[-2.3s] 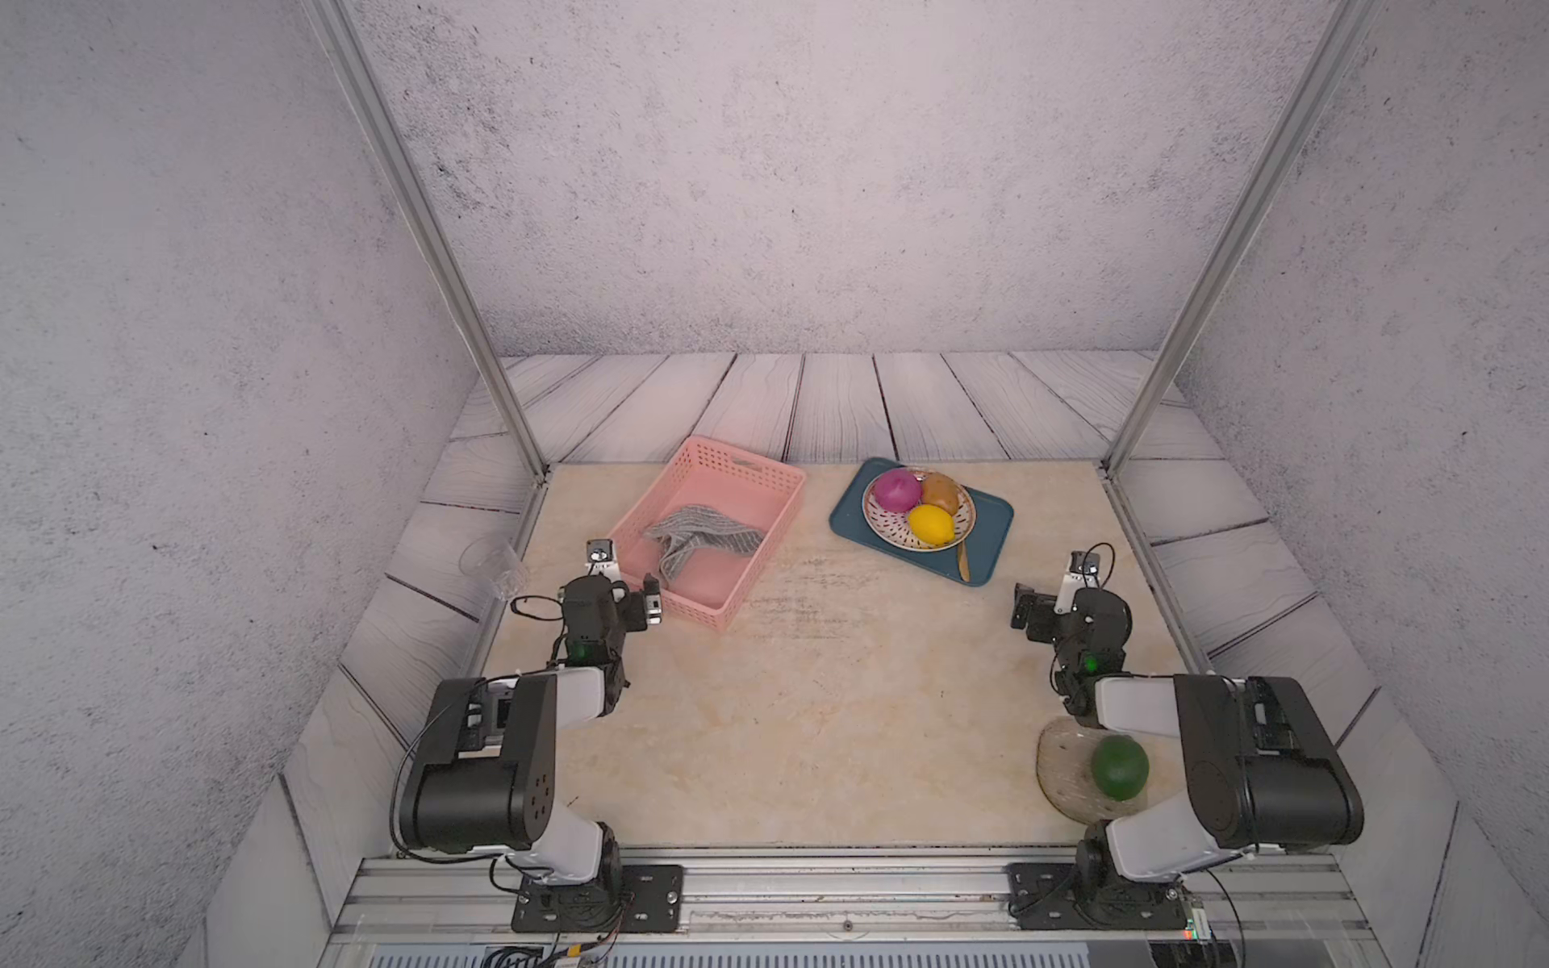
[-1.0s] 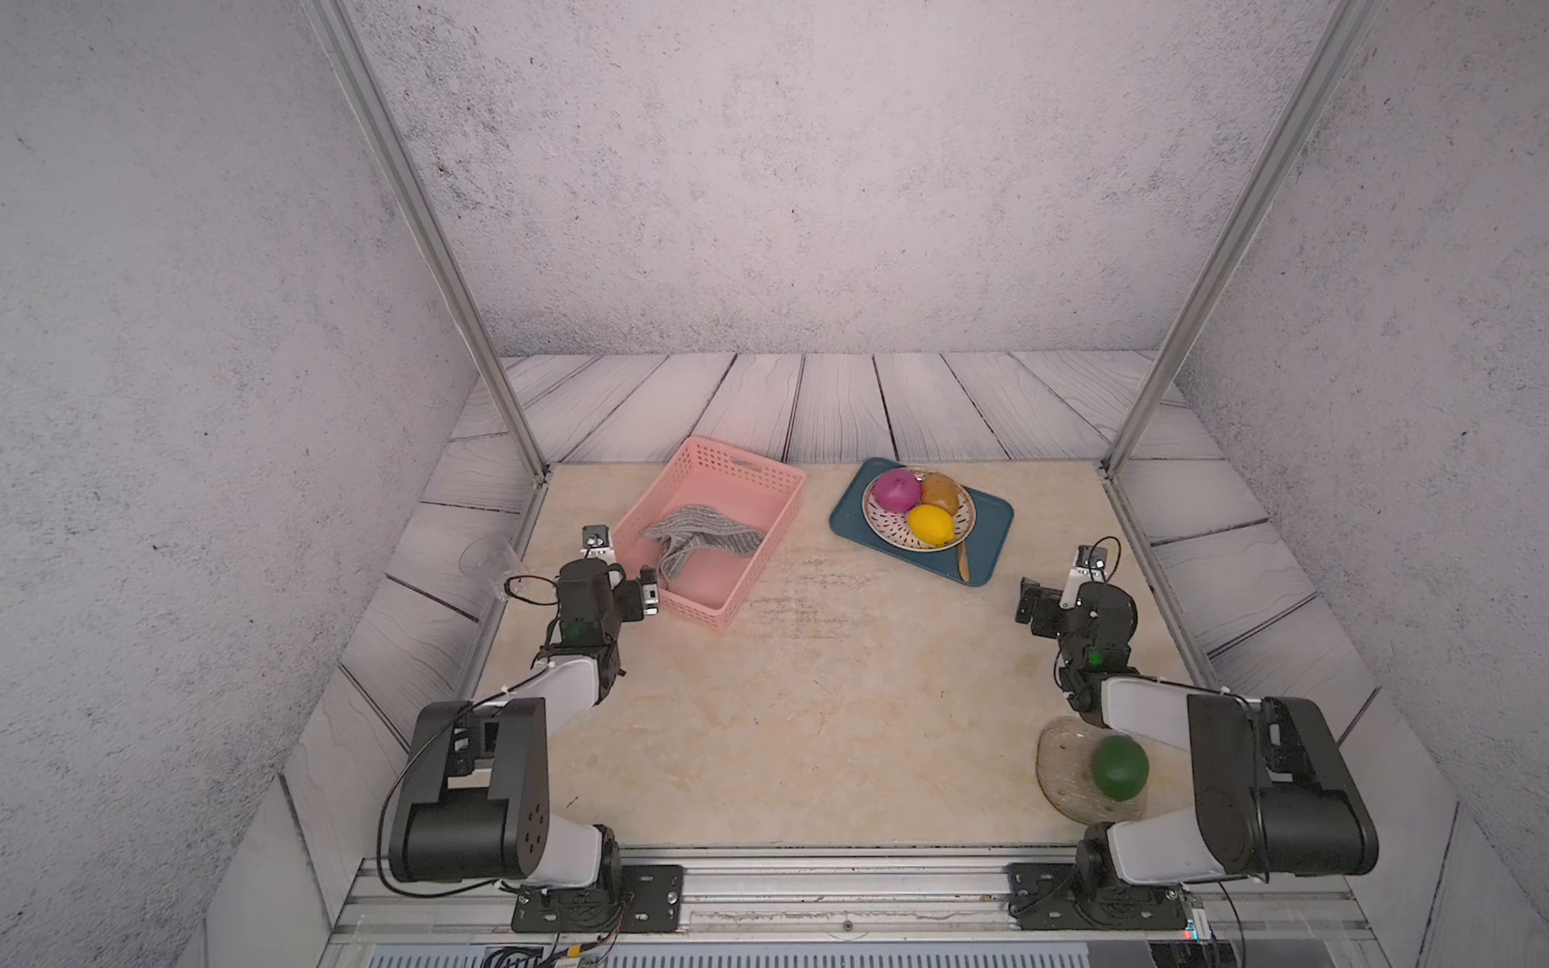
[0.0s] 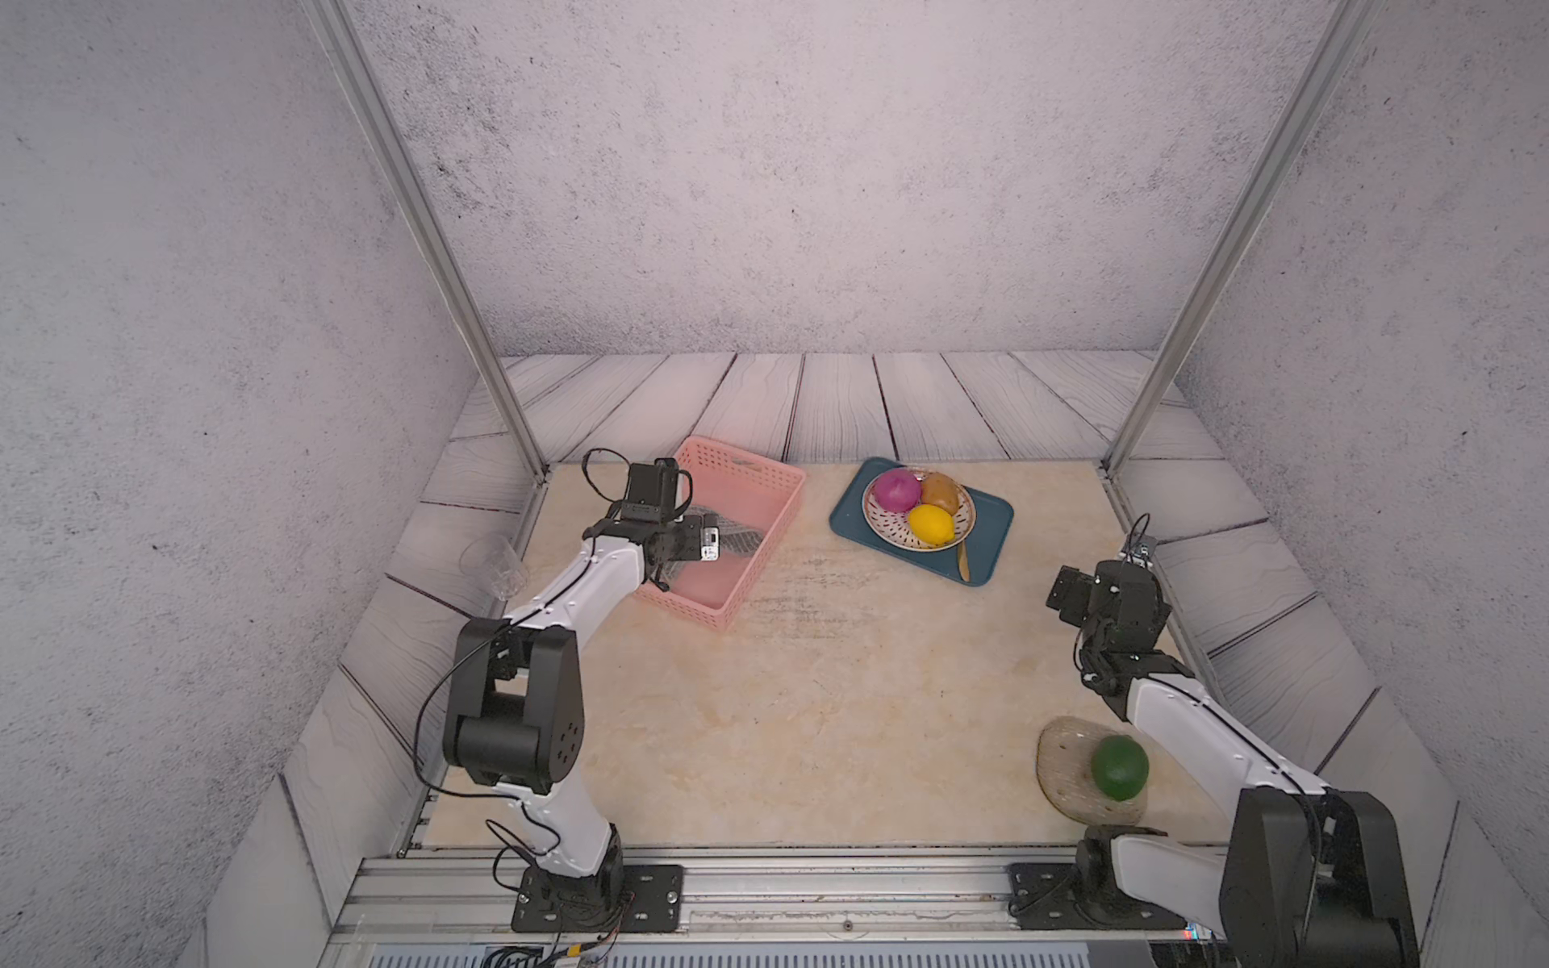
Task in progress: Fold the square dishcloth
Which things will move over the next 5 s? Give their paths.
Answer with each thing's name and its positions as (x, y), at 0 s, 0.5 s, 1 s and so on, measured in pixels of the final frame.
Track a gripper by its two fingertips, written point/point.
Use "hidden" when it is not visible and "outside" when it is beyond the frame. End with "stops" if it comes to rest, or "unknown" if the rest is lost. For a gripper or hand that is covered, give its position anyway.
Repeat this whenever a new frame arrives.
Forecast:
grey striped dishcloth: (697, 532) (697, 532) (702, 532) (734, 514) (767, 495) (818, 511) (866, 576) (859, 619) stops
robot's left gripper: (655, 537)/(711, 535) (655, 556)/(708, 554) (683, 543)/(685, 543) (676, 481)/(679, 481) (715, 466)/(717, 466) (787, 507)/(790, 508) (841, 572)/(843, 573) (828, 614)/(831, 615) (820, 624)/(825, 626) (799, 633)/(837, 647) (790, 670)/(815, 679)
robot's right gripper: (1072, 574)/(1138, 599) (1070, 579)/(1137, 604) (1069, 582)/(1135, 606) (1068, 580)/(1134, 605) (1070, 579)/(1136, 605) (1075, 576)/(1141, 604) (1068, 579)/(1133, 605) (1043, 599)/(1107, 623) (995, 616)/(1058, 631) (980, 648)/(1037, 662) (934, 675)/(973, 682)

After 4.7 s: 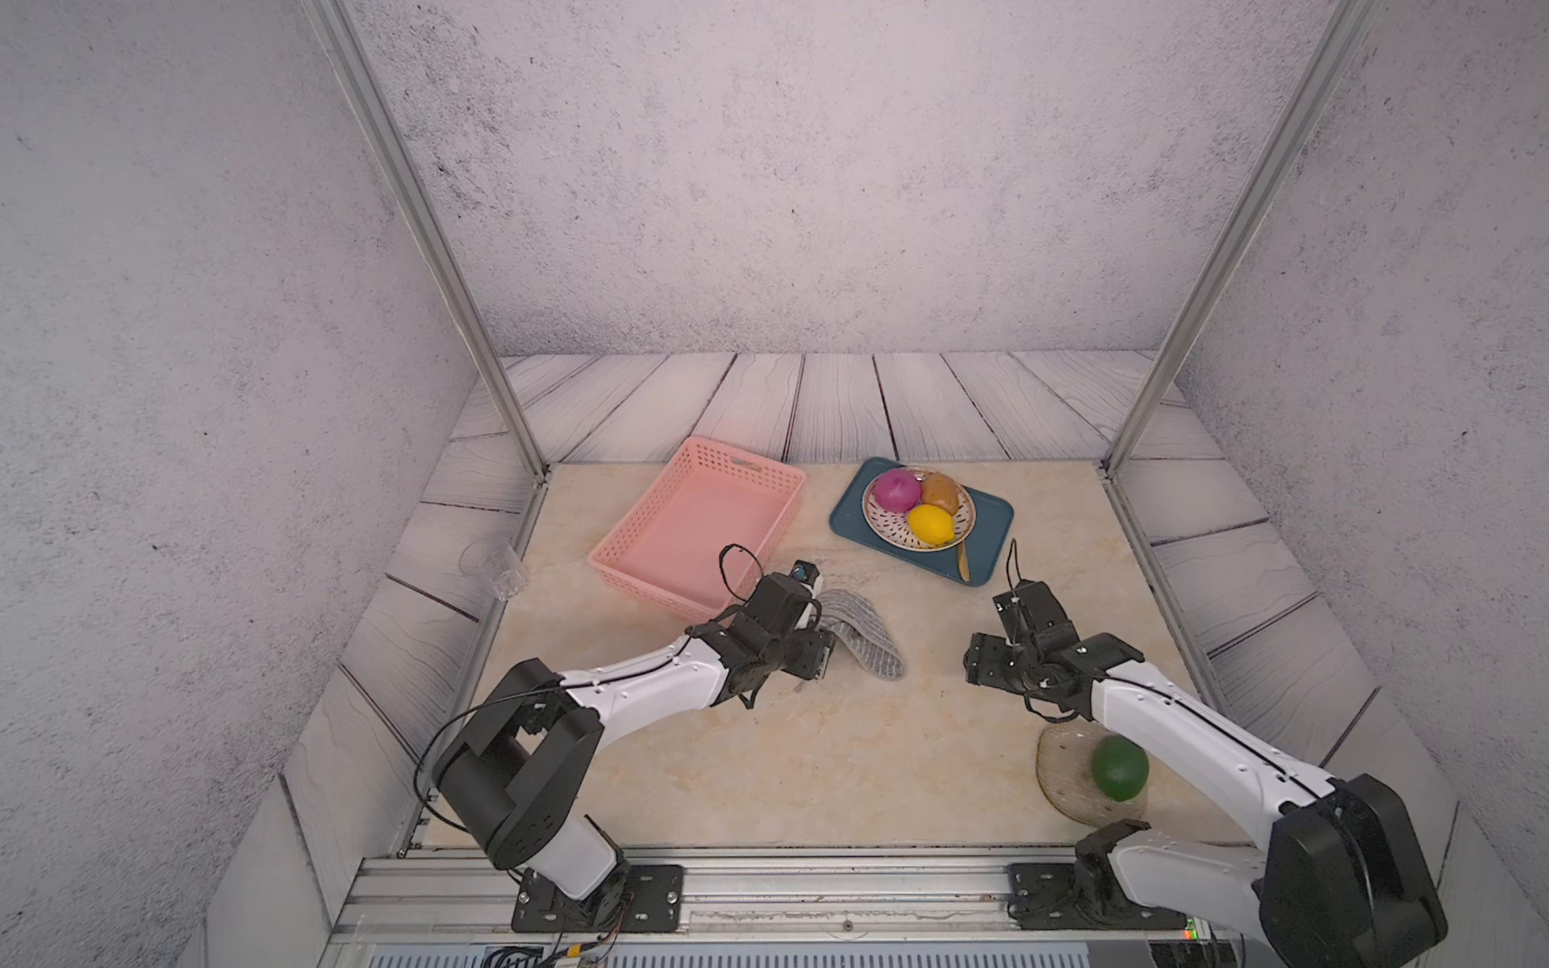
grey striped dishcloth: (857, 629) (853, 625) (849, 615) (856, 616) (864, 618) (857, 609) (851, 600) (857, 585) (871, 641) (874, 656) (874, 656)
robot's left gripper: (795, 633)/(832, 646) (797, 684)/(820, 693) (801, 678)/(822, 687) (809, 671)/(810, 671) (778, 622)/(780, 623) (744, 612)/(746, 613) (747, 584)/(749, 584) (760, 550)/(762, 550) (768, 693)/(785, 699) (732, 684)/(783, 697) (723, 608)/(784, 606)
robot's right gripper: (970, 661)/(1021, 672) (915, 681)/(949, 688) (889, 664)/(917, 670) (901, 665)/(902, 665) (935, 615)/(936, 615) (960, 606)/(961, 606) (959, 583)/(960, 583) (957, 572)/(959, 572) (965, 715)/(975, 720) (971, 694)/(996, 704) (961, 619)/(992, 624)

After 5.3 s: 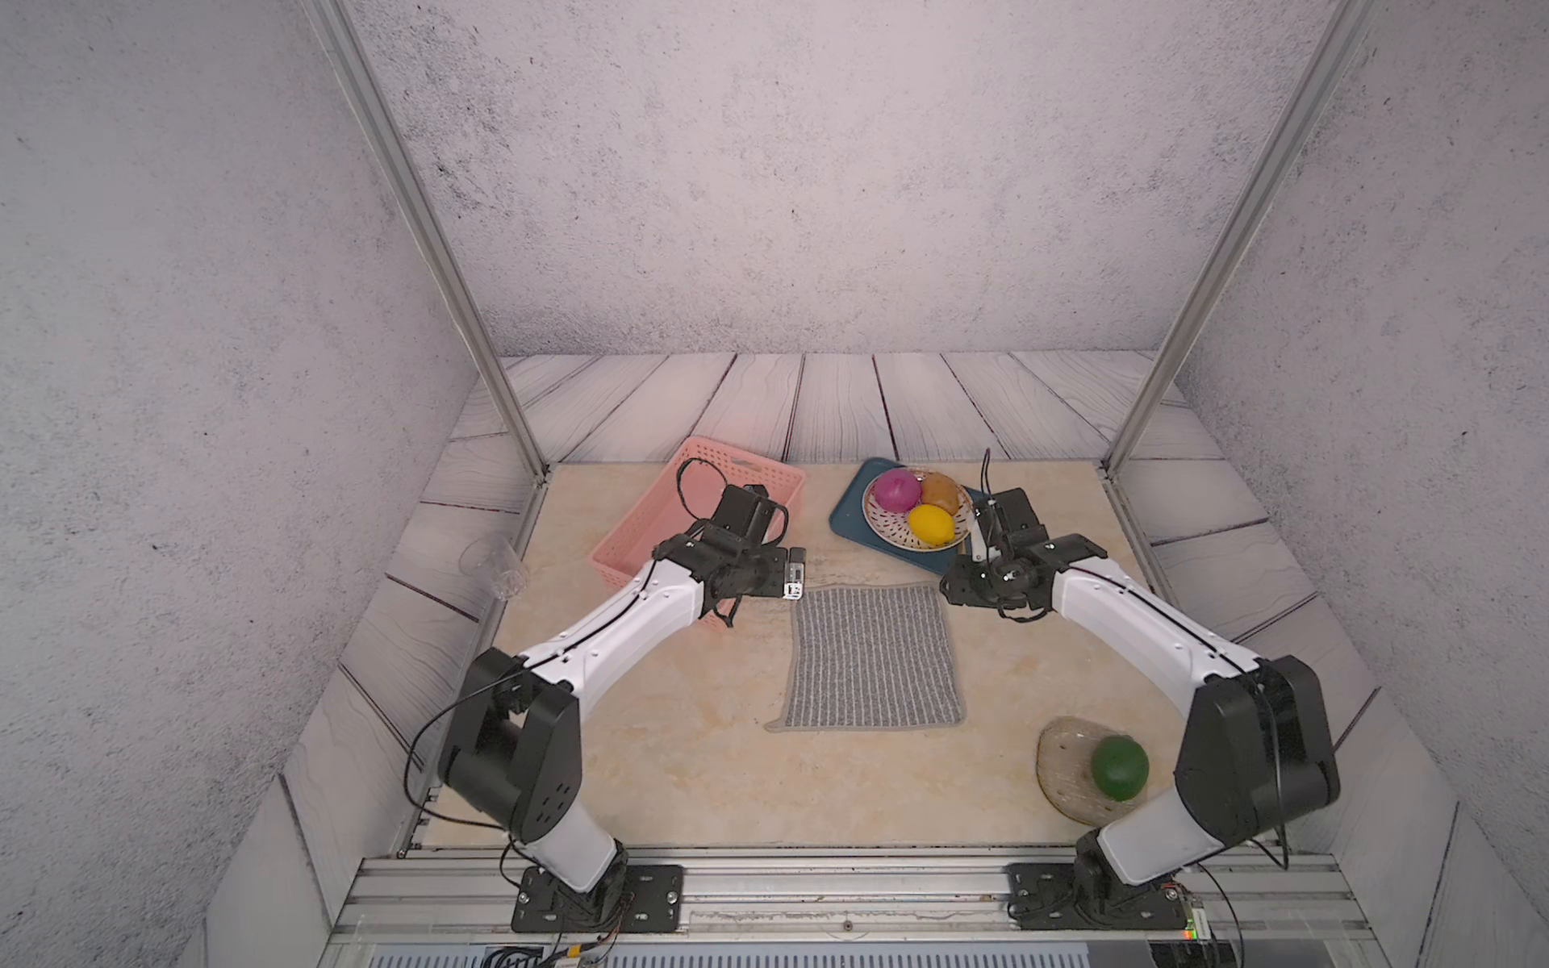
grey striped dishcloth: (874, 656) (874, 656) (874, 656) (872, 656) (869, 656) (869, 656) (867, 653) (864, 637) (861, 627) (861, 627) (866, 603)
robot's left gripper: (743, 570)/(800, 572) (773, 572)/(810, 582) (776, 584)/(809, 597) (783, 588)/(810, 599) (791, 596)/(801, 601) (792, 596)/(803, 601) (797, 597)/(799, 599) (801, 575)/(803, 576) (796, 568)/(799, 569) (793, 570)/(796, 572) (804, 537)/(807, 539)
robot's right gripper: (946, 587)/(976, 589) (934, 591)/(959, 593) (930, 588)/(953, 589) (926, 585)/(947, 585) (925, 587)/(941, 587) (923, 587)/(937, 587) (927, 584)/(929, 584) (936, 569)/(937, 569) (940, 565)/(941, 565) (946, 571)/(947, 571) (944, 533)/(945, 533)

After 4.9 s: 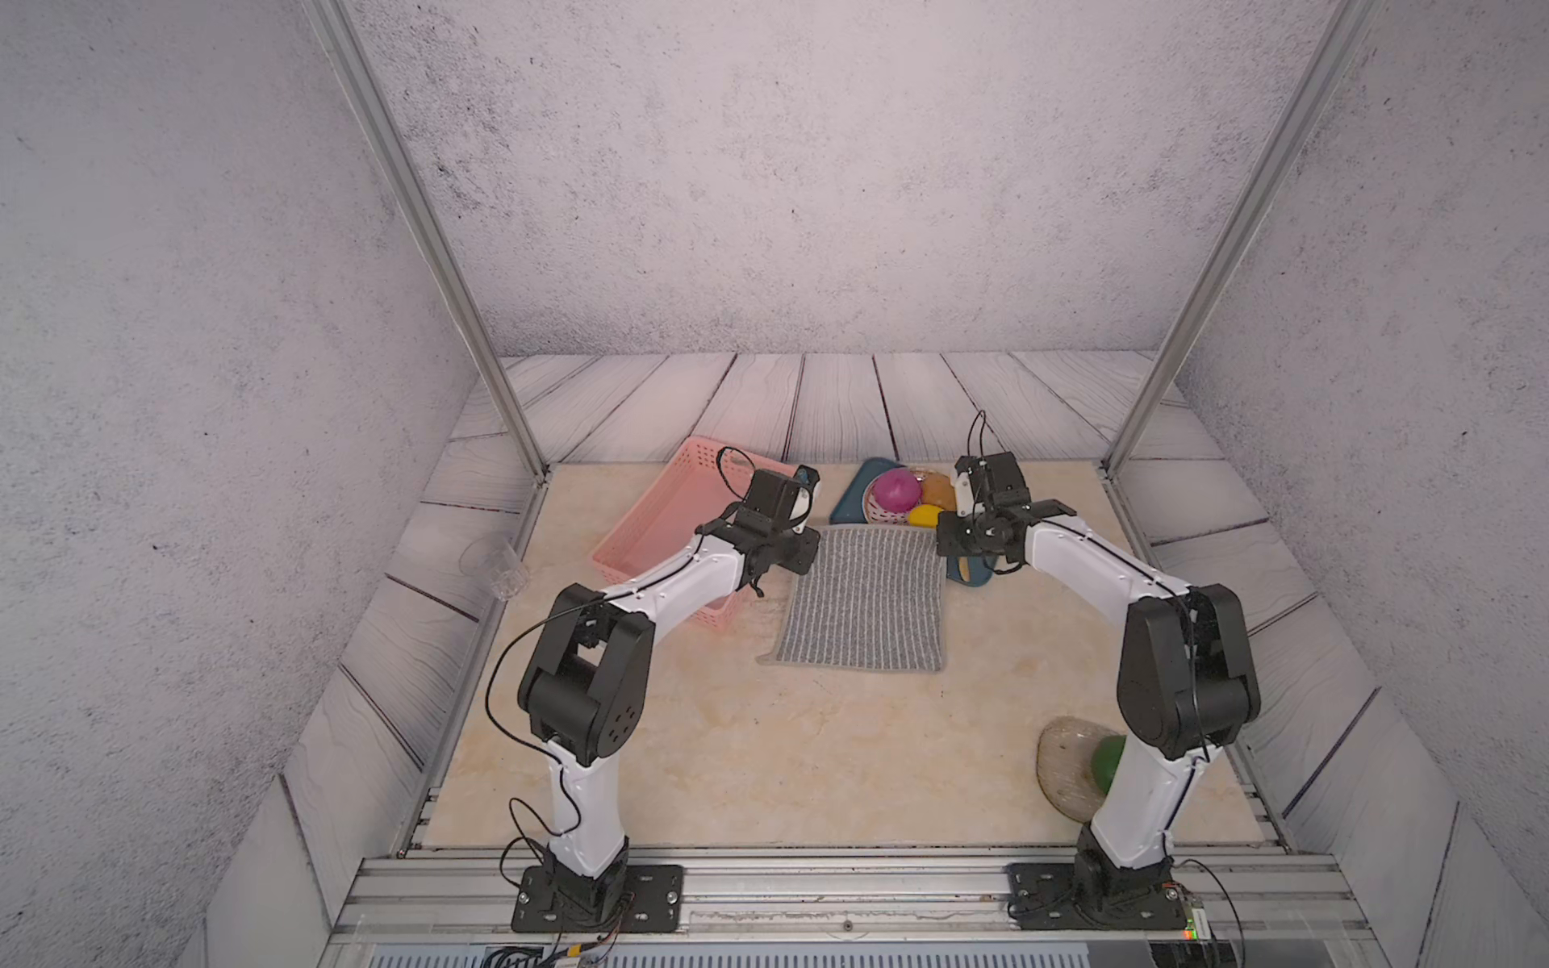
grey striped dishcloth: (867, 600) (864, 615) (861, 624) (859, 631) (859, 632) (859, 629) (859, 629) (859, 629) (856, 636) (849, 644) (837, 651)
robot's left gripper: (803, 539)/(806, 540) (792, 578)/(795, 579) (789, 595)/(792, 596) (785, 615)/(796, 620) (781, 636)/(797, 643) (773, 652)/(792, 659) (788, 628)/(808, 633) (788, 644)/(808, 647) (776, 655)/(795, 657) (762, 672)/(780, 675) (742, 641)/(782, 644)
robot's right gripper: (945, 536)/(946, 536) (946, 577)/(947, 577) (943, 596)/(944, 596) (939, 608)/(940, 608) (932, 633)/(944, 634) (939, 653)/(955, 656) (945, 643)/(957, 646) (927, 640)/(939, 643) (932, 655)/(945, 659) (942, 669)/(955, 674) (961, 649)/(977, 654)

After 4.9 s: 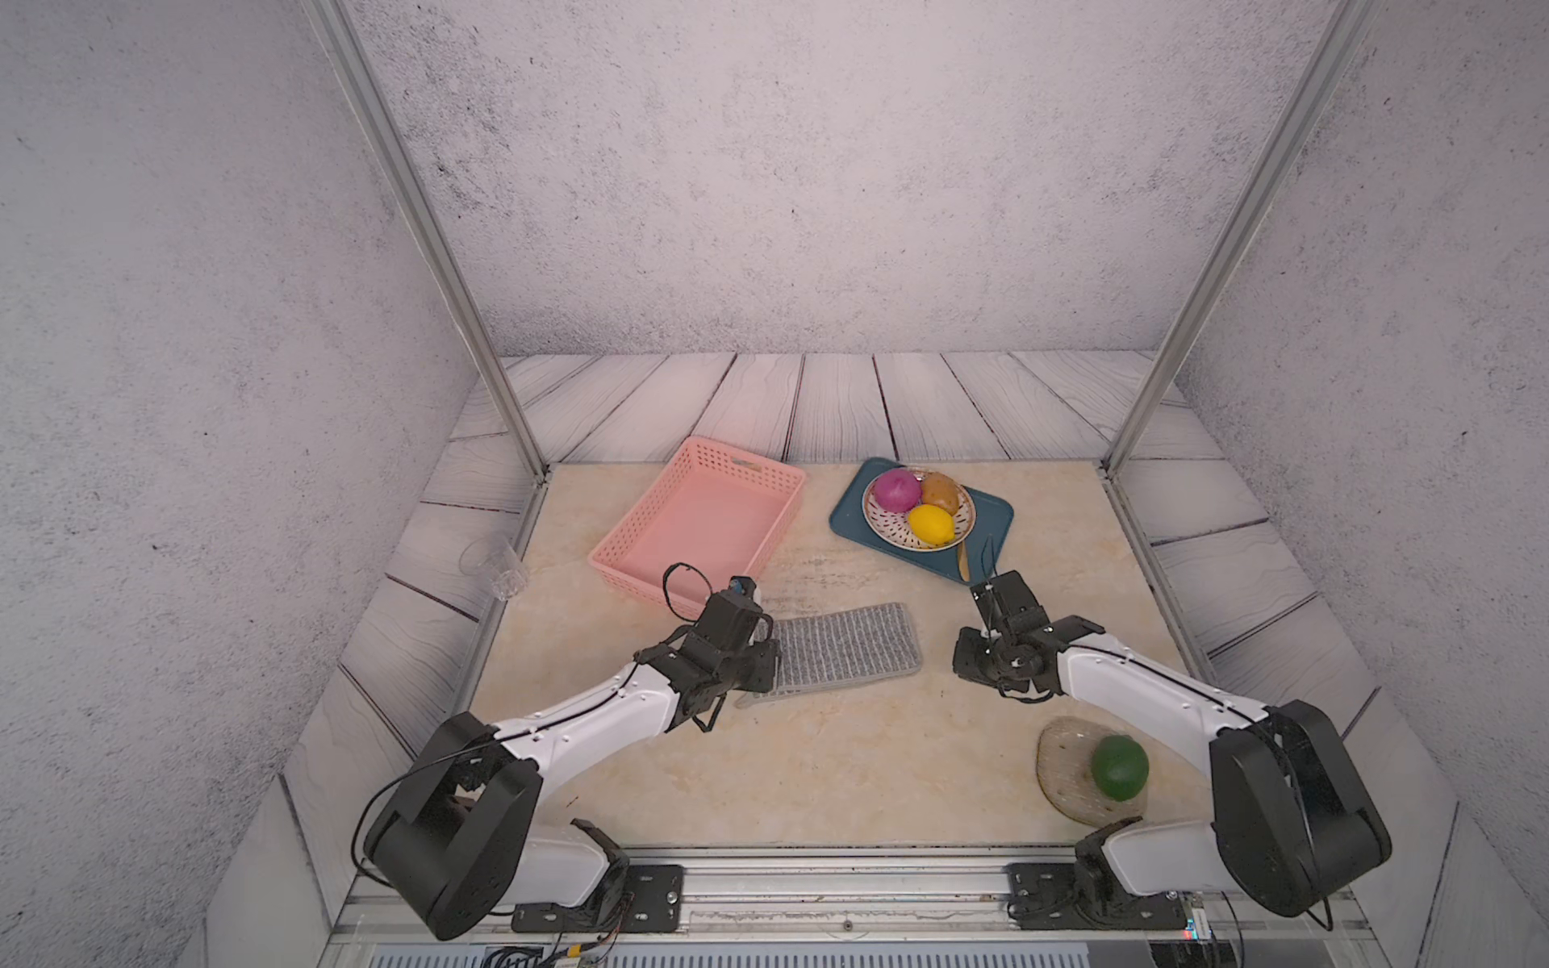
grey striped dishcloth: (837, 651) (835, 651) (835, 651) (837, 651) (866, 654) (888, 656) stops
robot's left gripper: (745, 655)/(779, 658) (750, 619)/(788, 621) (772, 621)/(798, 623) (765, 628)/(789, 629) (789, 643)/(813, 645) (800, 636)/(831, 641) (800, 644)/(828, 649) (797, 662)/(822, 667) (801, 675)/(820, 677) (810, 675)/(822, 675) (813, 673)/(822, 672)
robot's right gripper: (960, 662)/(976, 667) (938, 614)/(953, 618) (895, 597)/(906, 600) (887, 615)/(897, 618) (921, 609)/(930, 613) (950, 617)/(962, 622) (963, 640)/(977, 645) (962, 655)/(973, 659) (964, 654)/(965, 655) (965, 637)/(967, 638) (937, 629)/(938, 629)

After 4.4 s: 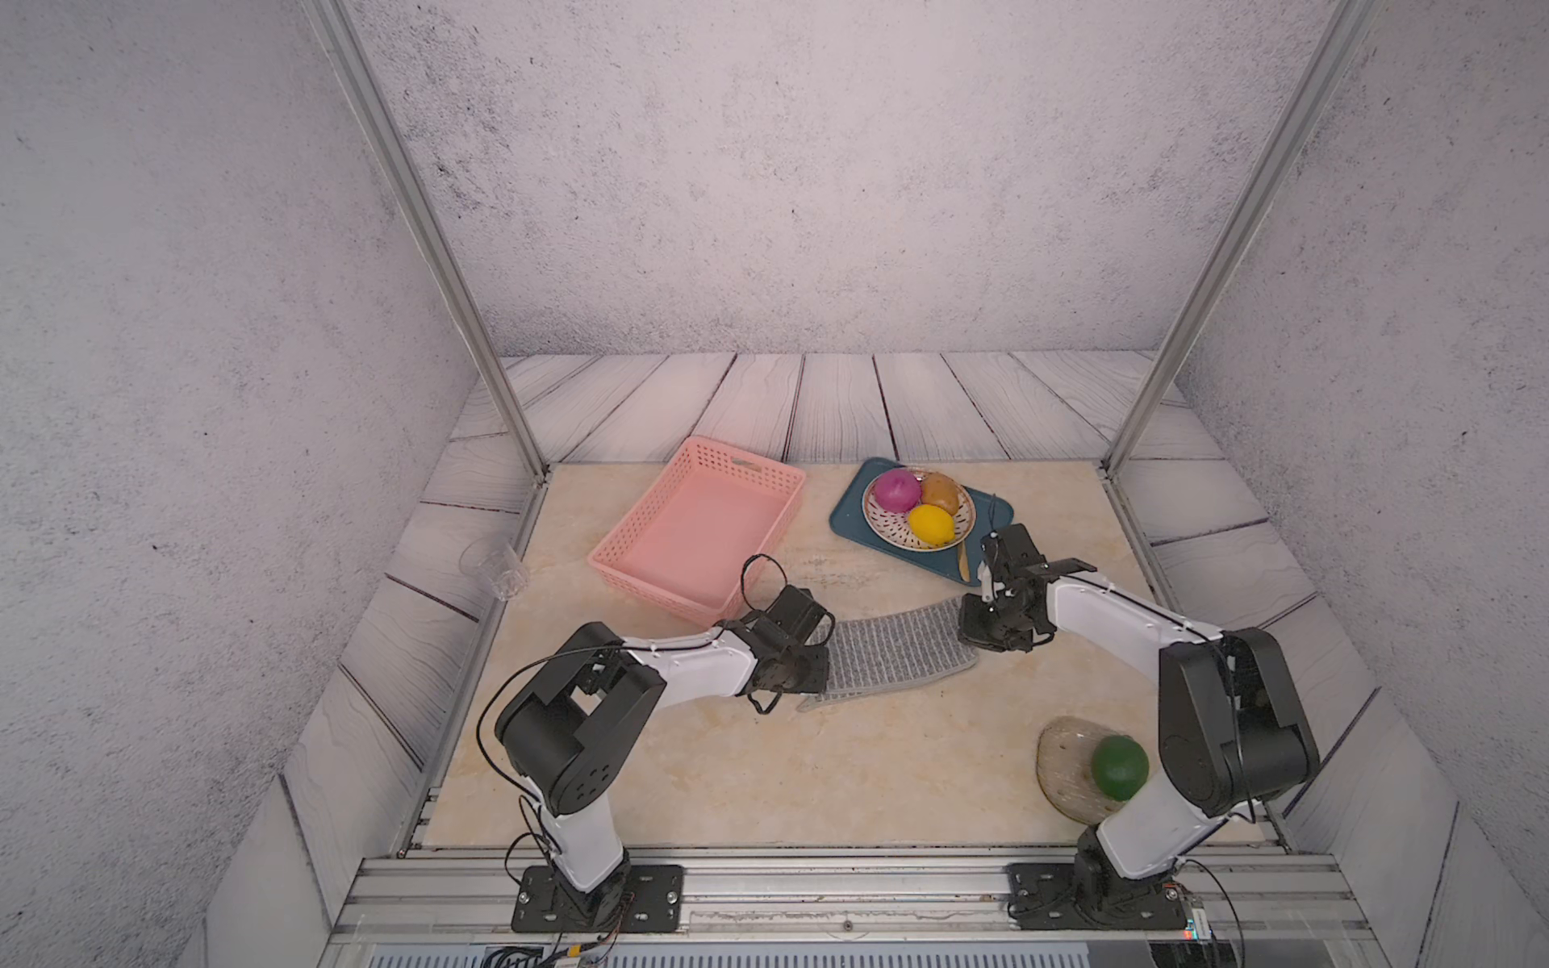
grey striped dishcloth: (891, 651) (881, 655) (872, 658) (865, 661) stops
robot's left gripper: (809, 676)/(824, 677) (812, 673)/(822, 672) (816, 671)/(827, 670) (806, 675)/(823, 672) (809, 677)/(816, 675) (815, 677)/(821, 675) (818, 677)/(823, 675) (817, 677)/(823, 675) (795, 681)/(809, 677) (786, 652)/(807, 653) (815, 664)/(835, 668)
robot's right gripper: (967, 640)/(968, 640) (945, 630)/(946, 630) (898, 642)/(900, 641) (880, 644)/(882, 644) (860, 652)/(861, 652) (841, 657)/(842, 657) (829, 652)/(830, 652) (822, 656)/(831, 657) (823, 656)/(834, 657) (874, 660)/(884, 660) (884, 671)/(894, 672)

